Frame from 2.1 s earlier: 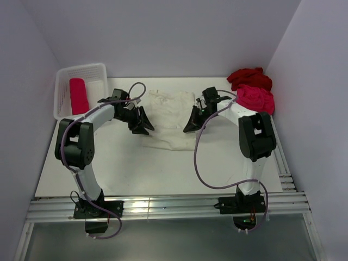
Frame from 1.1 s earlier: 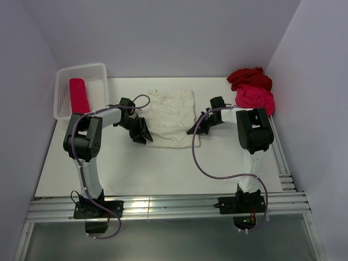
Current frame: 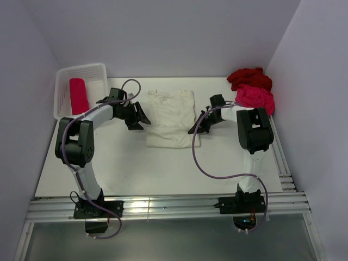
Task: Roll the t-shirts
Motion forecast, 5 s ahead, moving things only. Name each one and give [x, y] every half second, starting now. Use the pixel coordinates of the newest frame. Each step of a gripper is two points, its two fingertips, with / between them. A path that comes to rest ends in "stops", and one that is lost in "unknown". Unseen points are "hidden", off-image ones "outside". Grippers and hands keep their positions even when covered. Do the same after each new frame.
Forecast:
robot's left gripper: [144, 128]/[151, 123] [150, 126]/[150, 126] [143, 134]/[143, 134] [139, 127]/[145, 119] [139, 138]/[147, 133] [143, 144]/[149, 140] [148, 144]/[148, 144] [148, 144]/[148, 144] [147, 144]/[147, 144] [146, 147]/[146, 147] [147, 149]/[147, 149]
robot's right gripper: [189, 133]/[189, 133] [189, 133]/[189, 133] [189, 134]/[189, 134] [189, 133]/[189, 133] [189, 132]/[189, 132] [190, 132]/[190, 132] [180, 117]/[183, 120] [153, 127]/[153, 127] [148, 139]/[148, 139] [146, 139]/[146, 139] [144, 135]/[144, 135]

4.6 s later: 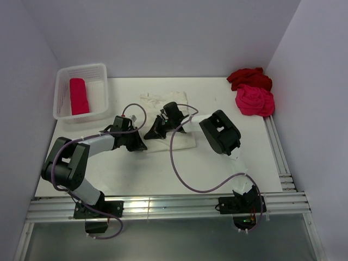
white t-shirt: [166, 123] [166, 123] [165, 123] [166, 125] [166, 127] [165, 127] [173, 132] stops
robot's left gripper: [147, 148]/[147, 148] [147, 149]/[147, 149] [145, 150]/[145, 150] [147, 152]/[147, 152] [147, 153]/[147, 153] [148, 155]/[148, 155] [145, 145]/[145, 145] [135, 133]/[142, 131] [124, 134]/[137, 129] [99, 146]/[110, 134] [99, 148]/[109, 135]
robot's right gripper: [145, 138]/[145, 138] [144, 132]/[144, 132] [159, 122]/[160, 122] [184, 129]/[195, 137] [187, 140]/[198, 148] [190, 145]/[190, 145] [186, 159]/[188, 160] [179, 168]/[190, 170] [155, 152]/[168, 145] [149, 158]/[159, 146] [150, 159]/[156, 148]

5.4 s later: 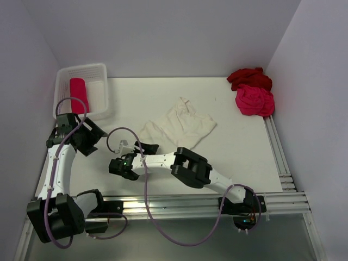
white t-shirt: [176, 133] [177, 132] [173, 135] [168, 138] stops
robot's left gripper: [97, 148]/[107, 135] [98, 147]/[108, 134] [99, 147]/[109, 134] [107, 146]/[118, 134] [121, 146]/[133, 137] [126, 135]/[133, 131] [132, 133]/[133, 133] [124, 130]/[132, 125] [126, 134]/[134, 130] [134, 134]/[142, 131] [133, 140]/[142, 137]
robot's right gripper: [153, 154]/[158, 145] [161, 147]/[161, 147] [146, 157]/[146, 157] [145, 157]/[145, 157] [146, 155]/[146, 155] [145, 156]/[145, 156] [146, 157]/[146, 157] [147, 157]/[147, 157] [148, 151]/[148, 151] [151, 154]/[151, 154] [151, 152]/[151, 152]

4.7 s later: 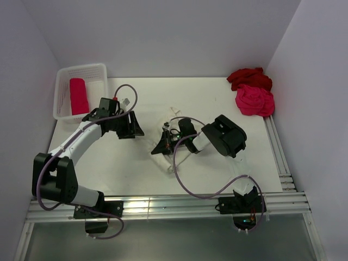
robot's left gripper: [135, 136]/[144, 134] [136, 142]/[143, 139] [141, 145]/[147, 141] [139, 144]/[151, 136] [137, 150]/[144, 139] [136, 144]/[141, 133] [142, 140]/[146, 132] [144, 136]/[146, 133] [146, 134]/[147, 133] stops
robot's right gripper: [152, 153]/[152, 153] [151, 151]/[151, 151] [152, 151]/[152, 151] [152, 150]/[152, 150] [151, 150]/[151, 150] [151, 149]/[151, 149] [151, 150]/[151, 150] [150, 151]/[150, 151] [152, 153]/[153, 154] [157, 161]/[160, 163] [160, 168]/[160, 168]

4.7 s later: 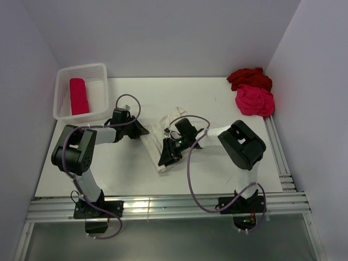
white t-shirt: [171, 139] [172, 139] [172, 139] [172, 139] [172, 139] [172, 139] [172, 139] [173, 140] [175, 139] [180, 137] [181, 136]
robot's left gripper: [146, 133]/[148, 132] [146, 134]/[147, 133] [145, 134]/[147, 133] [146, 134]/[147, 133] [146, 134]/[147, 133] [146, 134]/[147, 133] [147, 134]/[148, 133] [147, 135]/[148, 134] [148, 135]/[149, 134] [146, 137]/[154, 130] [140, 139]/[149, 128]
robot's right gripper: [158, 165]/[161, 166] [162, 168]/[162, 168] [163, 162]/[172, 162] [143, 153]/[157, 145] [149, 156]/[161, 145] [147, 154]/[159, 145] [144, 158]/[155, 150] [146, 154]/[156, 147] [156, 149]/[158, 147] [164, 148]/[165, 147] [161, 147]/[163, 147]

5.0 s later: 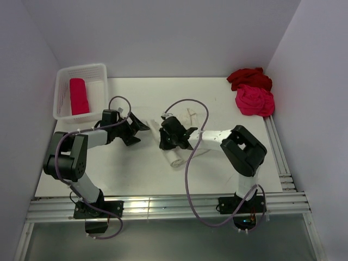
white t-shirt: [181, 136] [178, 140] [175, 143] [175, 143] [175, 143] [176, 144] [176, 144] [175, 143] [174, 144] [174, 145] [173, 147]
robot's left gripper: [140, 139]/[149, 128] [142, 138]/[150, 128] [145, 140]/[152, 131] [147, 136]/[153, 128] [152, 133]/[152, 132] [153, 135]/[154, 133] [153, 135]/[154, 134] [151, 131]/[152, 130] [151, 132]/[153, 131] [151, 135]/[153, 134] [152, 136]/[153, 135]
robot's right gripper: [161, 147]/[162, 147] [156, 149]/[157, 150] [153, 151]/[154, 152] [153, 151]/[154, 152] [153, 151]/[154, 152] [158, 153]/[160, 154] [166, 164]/[168, 166] [178, 186]/[182, 188] [167, 156]/[176, 156] [139, 154]/[154, 145] [149, 157]/[162, 148]

